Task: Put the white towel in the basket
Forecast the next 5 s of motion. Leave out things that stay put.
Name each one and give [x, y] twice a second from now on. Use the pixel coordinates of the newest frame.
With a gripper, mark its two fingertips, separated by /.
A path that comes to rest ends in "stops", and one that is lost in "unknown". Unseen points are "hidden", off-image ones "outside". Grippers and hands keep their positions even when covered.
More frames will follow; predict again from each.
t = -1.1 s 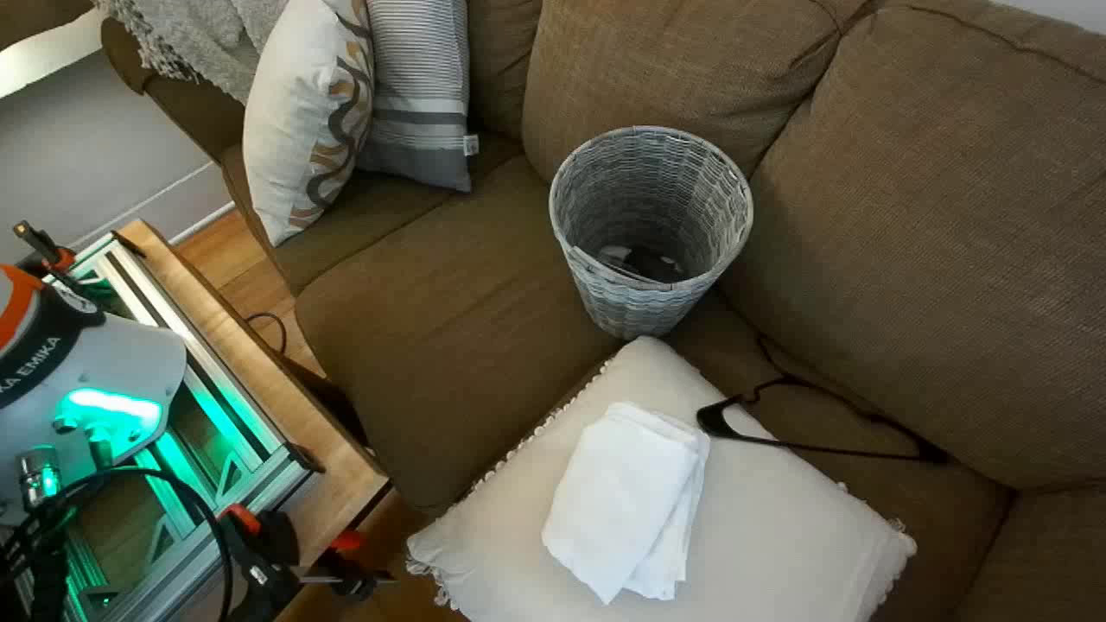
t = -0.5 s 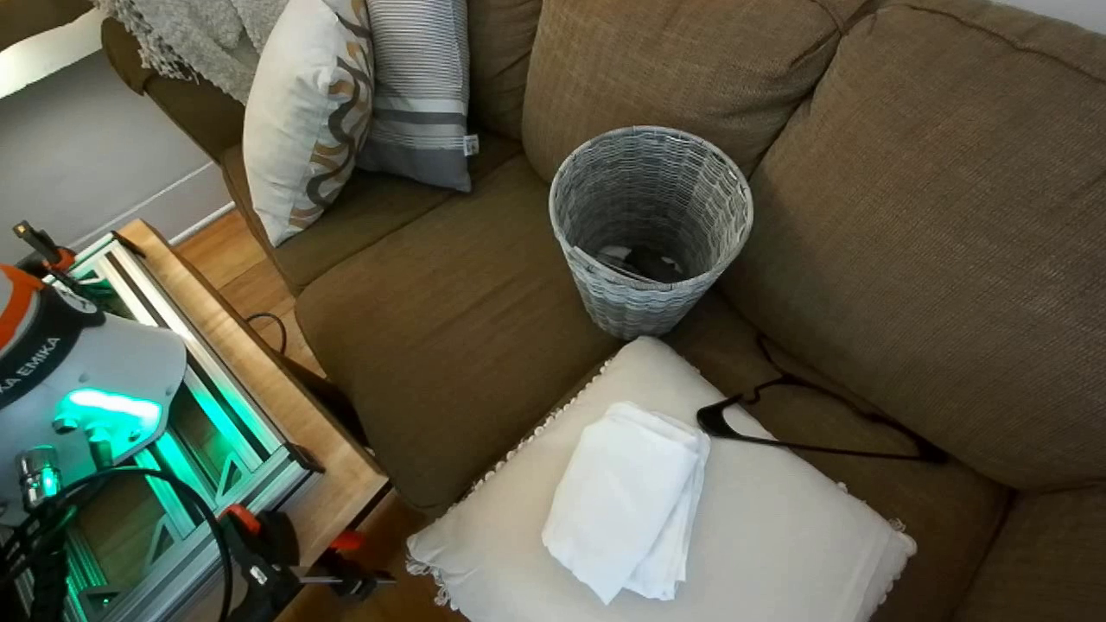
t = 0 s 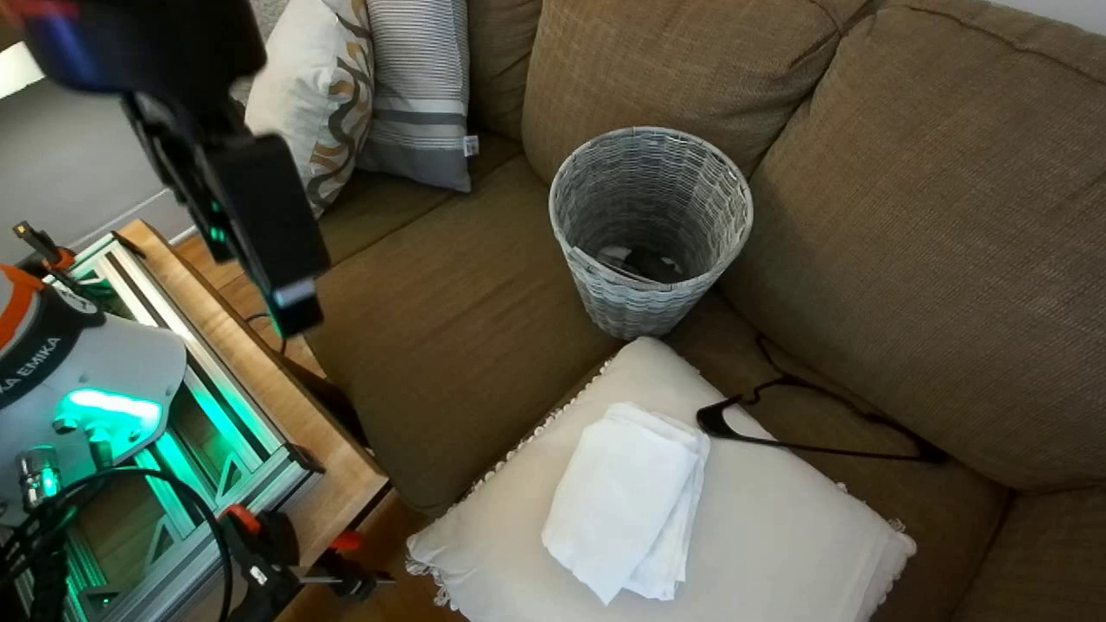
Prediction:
gripper: [302, 323]/[238, 259] [304, 457]/[243, 381] [458, 378]/[370, 339] [504, 358]/[414, 331] [593, 383]/[502, 372] [594, 524]/[508, 486] [596, 518]/[512, 482] [552, 541]/[496, 492] [516, 563]/[484, 504] [561, 540]/[531, 482] [586, 540]/[562, 481]

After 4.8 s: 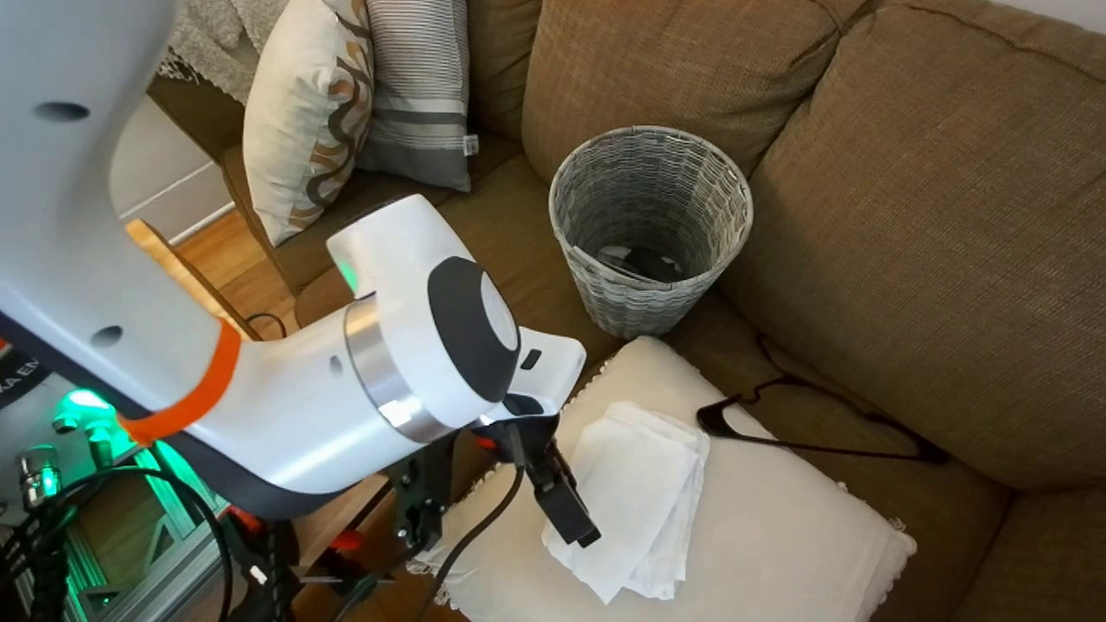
white towel: [627, 499] [627, 499] [632, 485] [637, 471] [637, 455] [636, 416] [691, 219] [712, 140] [645, 188] [661, 212] [646, 223]
gripper: [590, 534]/[562, 475] [576, 518]/[549, 463] [590, 503]/[551, 456] [635, 481]/[599, 459] [650, 400]/[639, 397] [648, 388]/[639, 386] [710, 142]/[699, 143] [725, 86]/[714, 88] [661, 155]/[653, 153] [676, 188]/[669, 185] [654, 184]/[623, 165]

